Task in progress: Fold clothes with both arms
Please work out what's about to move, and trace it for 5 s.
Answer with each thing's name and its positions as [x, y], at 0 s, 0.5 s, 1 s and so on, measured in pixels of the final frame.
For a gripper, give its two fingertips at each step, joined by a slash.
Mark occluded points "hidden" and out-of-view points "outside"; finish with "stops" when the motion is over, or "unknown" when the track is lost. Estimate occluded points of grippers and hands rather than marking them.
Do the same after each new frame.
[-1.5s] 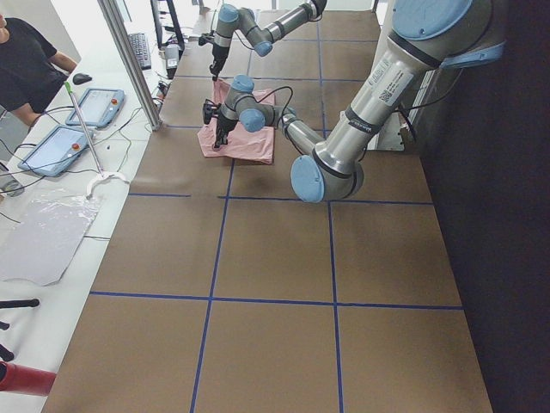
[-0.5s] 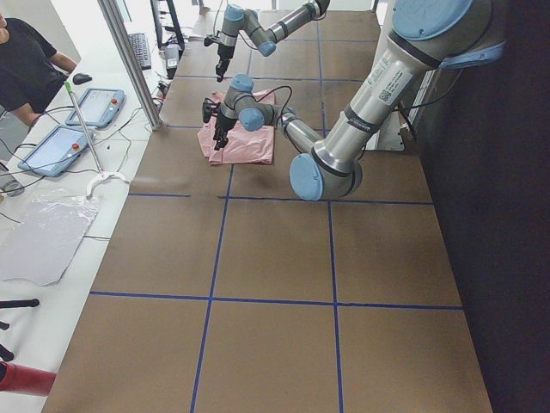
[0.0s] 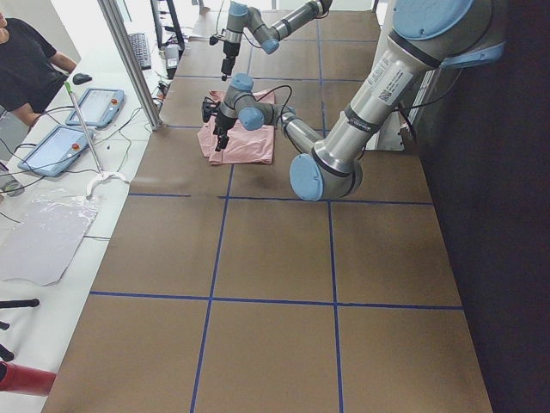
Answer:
pink cloth: [240, 128] [240, 128] [240, 128] [240, 128] [240, 128] [245, 125] [250, 121] [262, 116] [283, 110] [294, 107] [294, 107]
robot's left gripper: [218, 151]/[216, 136] [219, 145]/[217, 129] [221, 143]/[218, 127] [222, 142]/[220, 126] [224, 145]/[221, 129] [225, 146]/[222, 129] [226, 145]/[223, 129] [226, 143]/[223, 127] [228, 138]/[226, 122] [261, 134]/[255, 118] [293, 143]/[285, 130]
robot's right gripper: [225, 84]/[229, 79] [245, 85]/[250, 79] [265, 96]/[268, 87] [269, 98]/[272, 88] [270, 99]/[272, 90] [270, 96]/[271, 95] [276, 91]/[276, 91] [304, 83]/[304, 83] [342, 84]/[342, 84] [335, 89]/[334, 83] [316, 82]/[317, 76]

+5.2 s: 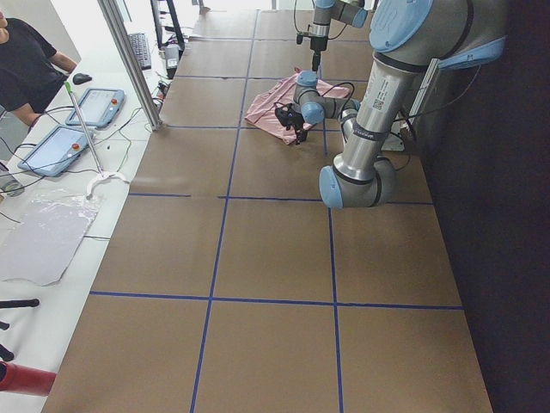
pink cloth: [294, 107] [294, 107] [293, 107] [292, 107] [287, 110] [278, 115] [265, 121] [252, 126] stops
robot's left gripper: [297, 144]/[288, 131] [297, 146]/[288, 134] [293, 145]/[287, 136] [289, 142]/[289, 142] [274, 138]/[273, 138] [235, 136]/[235, 135] [202, 136]/[202, 136] [197, 141]/[196, 135] [213, 147]/[209, 130] [251, 152]/[243, 137] [298, 154]/[286, 141]
robot's right gripper: [314, 81]/[315, 75] [312, 80]/[313, 75] [312, 80]/[313, 74] [311, 80]/[312, 74] [310, 79]/[311, 74] [309, 79]/[311, 73] [308, 78]/[310, 73] [308, 78]/[310, 73] [307, 78]/[309, 73] [303, 77]/[305, 71] [301, 76]/[304, 70]

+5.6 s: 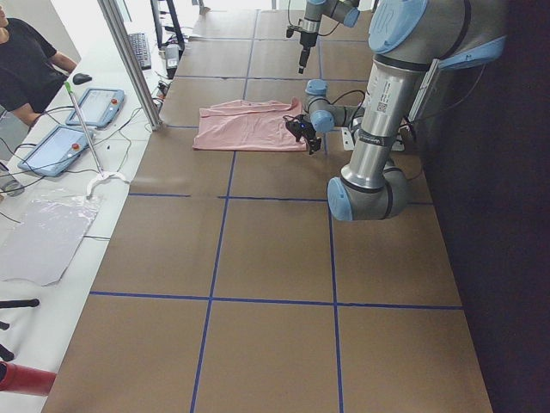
robot's left gripper: [310, 154]/[298, 142] [312, 153]/[301, 142] [309, 152]/[301, 145] [303, 145]/[303, 145] [304, 139]/[303, 138] stops
robot's right gripper: [301, 76]/[303, 70] [301, 75]/[303, 70] [300, 75]/[303, 69] [300, 76]/[303, 70] [296, 84]/[301, 77] [293, 100]/[300, 91] [291, 110]/[299, 100] [291, 112]/[300, 103] [291, 114]/[300, 104] [292, 114]/[299, 107] [296, 112]/[296, 111]

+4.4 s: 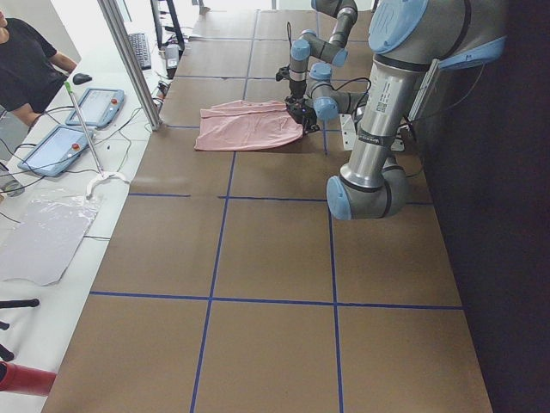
robot's left gripper: [304, 135]/[304, 135] [305, 135]/[304, 135] [305, 135]/[304, 135] [304, 136]/[304, 136] [304, 136]/[304, 136] [304, 136]/[304, 136] [304, 136]/[304, 136] [304, 136]/[304, 136] [304, 136]/[304, 136] [305, 135]/[304, 134] [314, 128]/[314, 128]
robot's right gripper: [291, 114]/[300, 105] [295, 112]/[297, 111] [295, 112]/[297, 111] [292, 114]/[300, 106] [292, 115]/[301, 105] [293, 115]/[302, 105] [294, 115]/[301, 108] [295, 114]/[299, 110] [297, 112]/[297, 112] [297, 111]/[297, 111] [302, 109]/[302, 108]

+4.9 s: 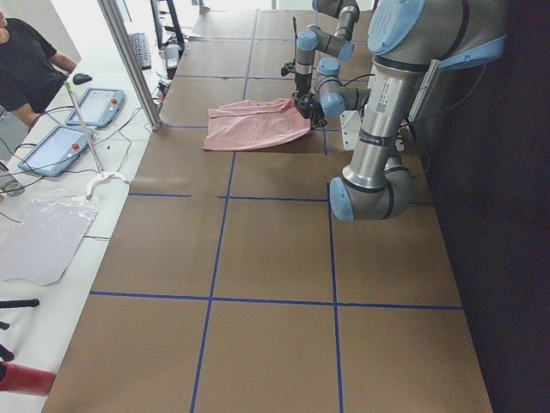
pink cloth: [256, 125] [274, 127] [277, 129] [271, 131] [265, 133] [261, 133] stops
robot's left gripper: [312, 129]/[312, 129] [335, 120]/[334, 120] [328, 123]/[328, 123] [307, 124]/[306, 123] [288, 128]/[288, 128] [244, 141]/[242, 138] [232, 152]/[223, 136] [218, 151]/[211, 133] [182, 175]/[182, 156] [173, 216]/[184, 194] [199, 249]/[215, 223]
robot's right gripper: [300, 109]/[301, 109] [312, 103]/[313, 103] [312, 105]/[312, 105] [293, 107]/[293, 106] [276, 107]/[276, 106] [238, 116]/[240, 115] [215, 107]/[227, 102] [206, 93]/[217, 87] [211, 55]/[216, 45] [239, 21]/[239, 13] [259, 9]/[258, 2]

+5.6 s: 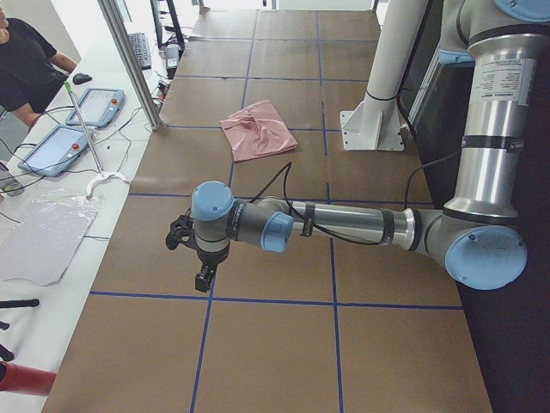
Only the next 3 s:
robot's left gripper: [207, 288]/[221, 260] [217, 302]/[228, 273] [219, 304]/[229, 274] stops

